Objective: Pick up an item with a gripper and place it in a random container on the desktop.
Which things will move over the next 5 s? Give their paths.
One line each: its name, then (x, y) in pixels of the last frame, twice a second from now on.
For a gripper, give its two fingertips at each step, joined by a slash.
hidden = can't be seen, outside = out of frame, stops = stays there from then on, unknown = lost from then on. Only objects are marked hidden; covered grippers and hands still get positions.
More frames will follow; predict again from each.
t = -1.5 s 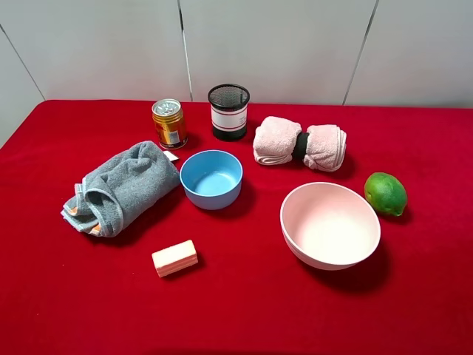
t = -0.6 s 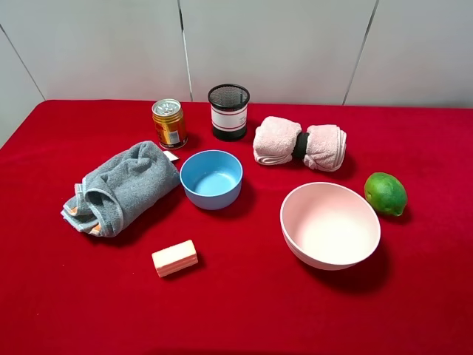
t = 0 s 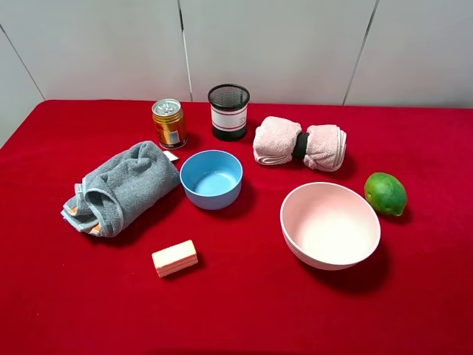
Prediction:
black robot gripper: outside outside outside (83, 234)/(65, 209) (118, 251)/(103, 220) (154, 270)/(142, 232) (161, 280)/(150, 238) (175, 288)/(162, 244) (179, 287)/(167, 245) (179, 281)/(170, 249) (179, 274)/(171, 251)

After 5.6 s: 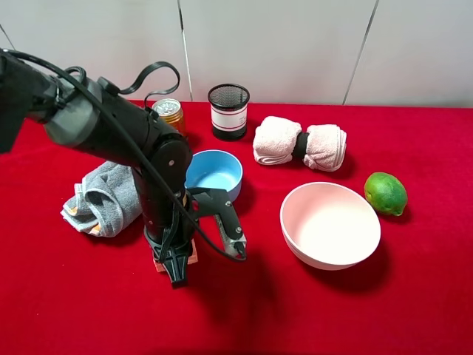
pink wafer biscuit: (174, 255) (177, 245) (178, 233) (179, 221) (187, 189) (193, 169) (203, 163) (207, 160) (209, 164) (206, 176) (207, 177)
black robot gripper: (179, 271)/(171, 251) (183, 263)/(174, 241) (185, 249)/(174, 228) (187, 235)/(175, 215) (196, 203)/(182, 184) (203, 181)/(188, 163) (212, 173)/(197, 157) (216, 169)/(202, 154) (220, 172)/(202, 152) (223, 181)/(194, 146) (222, 181)/(189, 140)

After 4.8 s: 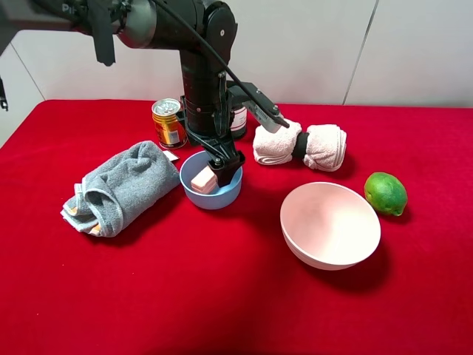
black robot gripper: (224, 184)/(191, 143) (220, 176)/(186, 135) (216, 155)/(179, 113) (214, 120)/(169, 79) (179, 123)/(136, 83) (104, 168)/(63, 131) outside outside outside outside outside

